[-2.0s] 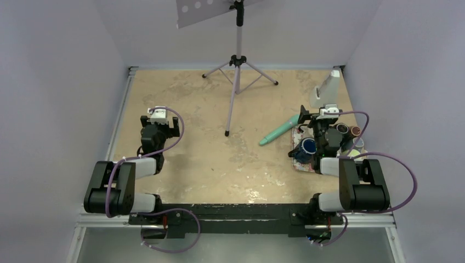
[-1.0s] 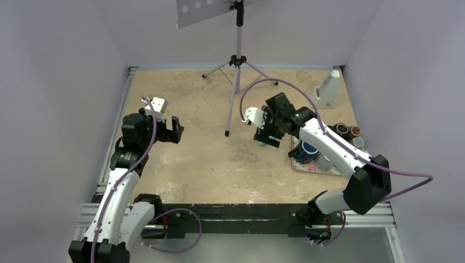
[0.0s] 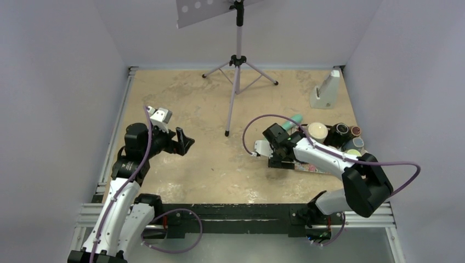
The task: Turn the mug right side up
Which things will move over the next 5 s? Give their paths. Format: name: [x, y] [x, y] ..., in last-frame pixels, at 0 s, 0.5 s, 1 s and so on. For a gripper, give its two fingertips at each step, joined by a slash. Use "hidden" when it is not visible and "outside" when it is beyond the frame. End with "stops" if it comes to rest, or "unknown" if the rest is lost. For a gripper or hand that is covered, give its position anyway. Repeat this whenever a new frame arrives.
dark blue mug: [305, 150] [305, 150] [298, 148] [259, 120] [225, 123] [204, 124] [169, 124] [158, 104] [154, 102] stops
robot's left gripper: [176, 133]/[193, 140] [175, 133]/[192, 139] [176, 134]/[192, 138] [195, 131]/[205, 140] [205, 122]/[210, 133] [211, 132]/[211, 133] [174, 129]/[176, 130] [163, 107]/[164, 108] [160, 106]/[170, 111] [149, 85]/[164, 92] [149, 102]/[164, 109]
robot's right gripper: [290, 162]/[291, 144] [294, 153]/[294, 147] [288, 140]/[288, 138] [260, 108]/[261, 106] [223, 110]/[224, 108] [206, 109]/[207, 108] [220, 99]/[239, 87] [252, 101]/[274, 96] [296, 106]/[318, 107] [295, 128]/[307, 115] [303, 131]/[307, 125]

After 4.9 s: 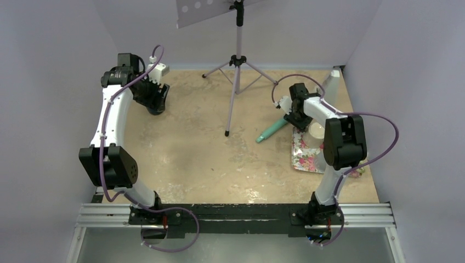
cream mug: [315, 134] [312, 134] [275, 113] [237, 109] [221, 106] [167, 108] [147, 120] [148, 124] stops
robot's left gripper: [150, 102]/[164, 109] [152, 101]/[167, 108] [185, 94]/[193, 99] [219, 104]/[220, 107] [224, 110]/[225, 110] [170, 115]/[171, 116] [151, 127]/[153, 128] [153, 127]/[161, 132] [148, 118]/[158, 125] [156, 122]/[166, 129] [160, 117]/[169, 124]
robot's right gripper: [303, 130]/[307, 124] [302, 128]/[304, 127] [283, 90]/[285, 89] [231, 93]/[232, 92] [223, 86]/[224, 84] [239, 85]/[261, 79] [267, 96]/[290, 93] [297, 117]/[318, 110] [315, 131]/[329, 119] [313, 134]/[324, 124] [318, 132]/[330, 122]

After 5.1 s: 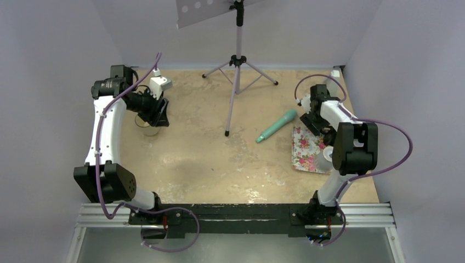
black mug: [334, 135] [334, 135] [326, 136] [321, 118] [287, 114] [231, 121] [199, 122] [158, 122] [120, 115] [129, 110] [133, 110]
robot's left gripper: [161, 117]/[169, 124] [161, 114]/[169, 121] [162, 113]/[170, 120] [179, 113]/[185, 120] [201, 119]/[205, 126] [209, 114]/[212, 120] [210, 120]/[211, 121] [152, 128]/[154, 129] [121, 113]/[124, 113] [140, 111]/[142, 112] [133, 109]/[144, 111]
robot's right gripper: [319, 134]/[331, 124] [320, 132]/[325, 128] [319, 128]/[321, 127] [321, 105]/[324, 103] [280, 95]/[282, 94] [220, 107]/[222, 105] [211, 101]/[212, 100] [219, 97]/[236, 87] [234, 99]/[254, 90] [255, 98]/[278, 90] [295, 130]/[315, 121]

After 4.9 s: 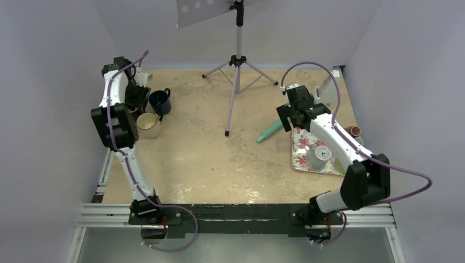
pale blue-grey footed mug: [319, 158] [319, 158] [319, 158] [318, 155] [306, 138] [250, 111] [214, 104] [199, 102] [177, 116] stops
robot's left gripper: [135, 111]/[144, 113] [127, 104]/[140, 107] [127, 109]/[140, 113] [126, 108]/[139, 112] [137, 99]/[150, 103] [190, 106]/[195, 111] [202, 105]/[206, 108] [200, 108]/[201, 109] [181, 123]/[182, 124] [178, 118]/[184, 123] [178, 107]/[188, 117]
robot's right gripper: [291, 125]/[311, 117] [307, 145]/[322, 138] [305, 151]/[316, 146] [311, 151]/[312, 150] [304, 126]/[306, 125] [239, 95]/[240, 94] [209, 89]/[210, 88] [201, 90]/[213, 83] [240, 84]/[262, 80] [302, 94]/[325, 99] [328, 113]/[348, 114]

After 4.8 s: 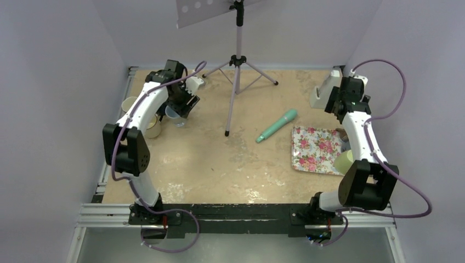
brown mug: [349, 133] hidden hidden [349, 133] [349, 133] [349, 133] [342, 134] [319, 134] [309, 134] [294, 124] [246, 120]
robot's left gripper: [177, 109]/[187, 117] [180, 113]/[190, 122] [180, 114]/[189, 124] [180, 114]/[190, 123] [180, 114]/[190, 123] [180, 114]/[190, 123] [180, 112]/[189, 122] [183, 113]/[192, 122] [190, 114]/[199, 122] [206, 113]/[213, 118] [218, 111]/[224, 117]
robot's right gripper: [334, 110]/[353, 115] [325, 125]/[343, 114] [329, 134]/[341, 122] [334, 135]/[344, 126] [335, 135]/[344, 127] [338, 132]/[342, 129] [333, 128]/[335, 127] [310, 126]/[312, 125] [304, 125]/[305, 124] [290, 115]/[291, 114] [242, 108]/[243, 107]

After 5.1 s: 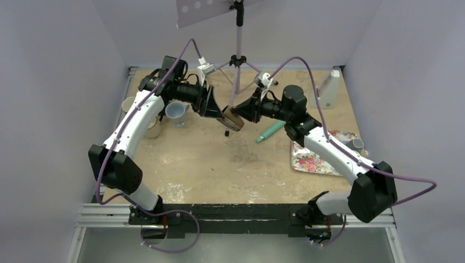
brown mug: [232, 119] [227, 118] [192, 126] [137, 144] [124, 134] stops
light green mug: hidden hidden hidden hidden hidden [347, 162] [347, 162] [347, 162] [346, 162] [336, 161] [322, 156]
robot's left gripper: [219, 111]/[224, 116] [224, 119]/[224, 119] [195, 128]/[196, 128] [136, 149]/[137, 150] [127, 135]/[128, 135] [129, 133]/[134, 134] [120, 118]/[133, 121] [138, 116]/[152, 121] stops
robot's right gripper: [233, 109]/[234, 108] [225, 106]/[225, 104] [225, 103]/[236, 91] [242, 98]/[261, 88] [255, 91]/[277, 85] [298, 93]/[320, 99] [351, 116]/[364, 134] [376, 151]/[377, 170] [364, 160]/[364, 178] [353, 157]/[354, 173] [333, 148]/[336, 159]

